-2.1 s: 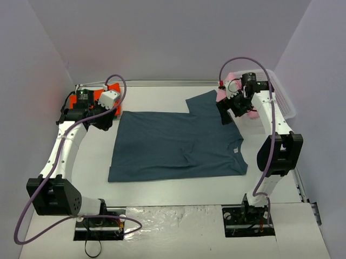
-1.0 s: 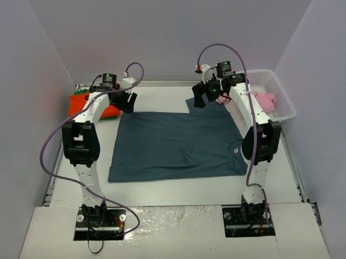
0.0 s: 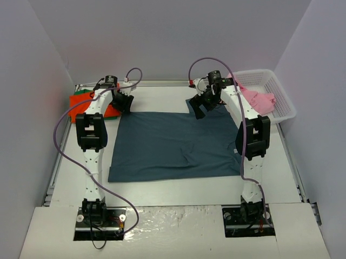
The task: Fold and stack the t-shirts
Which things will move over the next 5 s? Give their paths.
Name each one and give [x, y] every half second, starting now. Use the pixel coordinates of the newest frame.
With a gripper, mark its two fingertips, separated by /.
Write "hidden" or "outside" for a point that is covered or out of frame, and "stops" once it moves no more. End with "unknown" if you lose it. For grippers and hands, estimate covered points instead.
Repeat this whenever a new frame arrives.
left gripper: [123, 111]/[128, 114] [123, 114]/[125, 115] [123, 115]/[124, 116] [120, 118]/[122, 119] [120, 120]/[122, 121] [121, 121]/[122, 121] [123, 121]/[124, 122] stops
right gripper: [197, 119]/[205, 116] [197, 119]/[205, 116] [199, 111]/[206, 108] [203, 100]/[210, 96] [205, 99]/[212, 96] [207, 96]/[214, 95] [206, 93]/[213, 95] stops

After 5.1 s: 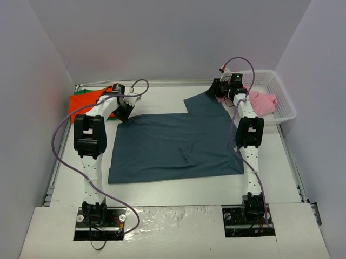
dark teal t-shirt: [178, 142] [178, 142] [178, 142] [178, 141] [178, 140] [178, 140] [178, 142] [176, 147] [175, 153] [174, 156] [174, 156]
left gripper: [124, 121]/[125, 122] [124, 121]/[125, 121] [122, 118]/[124, 119] [119, 116]/[121, 117] [116, 115]/[118, 116] [115, 117]/[117, 118] [113, 122]/[115, 123] [111, 130]/[113, 131] [108, 140]/[110, 141] [108, 144]/[110, 145] [108, 147]/[110, 147]
right gripper: [207, 93]/[211, 97] [210, 93]/[212, 95] [212, 91]/[213, 93] [213, 91]/[214, 92] [214, 93]/[215, 94] [220, 89]/[222, 91] [223, 96]/[225, 98] [225, 107]/[226, 108] [226, 117]/[227, 119] [225, 125]/[227, 126] [225, 131]/[227, 132]

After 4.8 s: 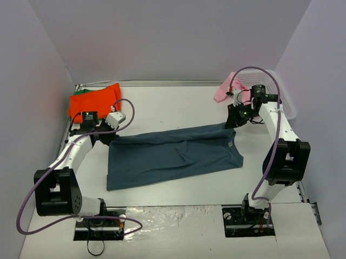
left gripper: [109, 145]/[110, 145] [108, 150]/[110, 149] [105, 157]/[110, 156] [96, 141]/[104, 143] [96, 144]/[103, 146] [95, 146]/[103, 148] stops
right gripper: [225, 127]/[227, 128] [225, 135]/[228, 136] [220, 149]/[227, 146] [218, 145]/[226, 142] [213, 140]/[219, 138] [209, 138]/[214, 136] [207, 139]/[210, 138] [205, 141]/[208, 141] [205, 141]/[208, 142] [205, 141]/[208, 141] [204, 144]/[206, 144]

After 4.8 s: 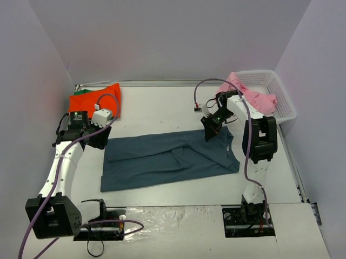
dark teal t-shirt: [170, 160] [170, 160] [170, 160] [170, 160] [170, 160] [169, 159] [168, 157] [166, 154] [160, 149] [153, 145] [150, 144]
left gripper: [95, 147]/[103, 149] [95, 147]/[103, 149] [95, 147]/[103, 149] [95, 148]/[103, 150] [95, 148]/[104, 150] [96, 148]/[104, 150] [96, 147]/[104, 150] [96, 147]/[104, 150] [95, 142]/[102, 145] [94, 139]/[101, 142] [93, 139]/[101, 141]
right gripper: [205, 140]/[208, 141] [202, 149]/[204, 150] [198, 158]/[200, 158] [195, 166]/[197, 166] [199, 165]/[202, 165] [209, 156]/[211, 156] [213, 150]/[215, 150] [217, 144]/[219, 144] [207, 124]/[209, 124] [192, 104]/[194, 104] [187, 101]/[191, 102]

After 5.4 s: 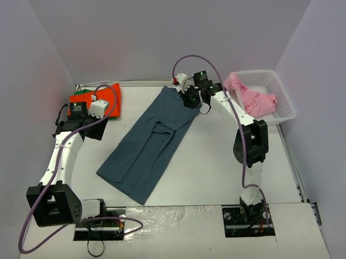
dark teal t-shirt: [150, 144] [150, 144] [150, 144] [154, 141] [158, 138] [163, 134] [167, 131] [170, 129] stops
right gripper: [188, 107]/[192, 108] [180, 130]/[183, 129] [178, 135]/[180, 134] [183, 125]/[185, 125] [188, 115]/[190, 115] [192, 108]/[194, 108] [194, 106]/[196, 106] [195, 106]/[197, 106] [194, 114]/[197, 113] [192, 118]/[195, 117] [190, 120]/[193, 120]

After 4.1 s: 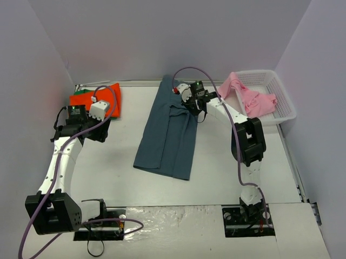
right gripper: [194, 115]/[197, 115] [191, 118]/[195, 118] [189, 121]/[193, 120] [187, 123]/[191, 123] [189, 125]/[193, 124] [191, 134]/[195, 133] [190, 139]/[193, 138] [189, 137]/[191, 137] [189, 135]/[191, 135] [190, 139]/[193, 139] [187, 131]/[190, 130]

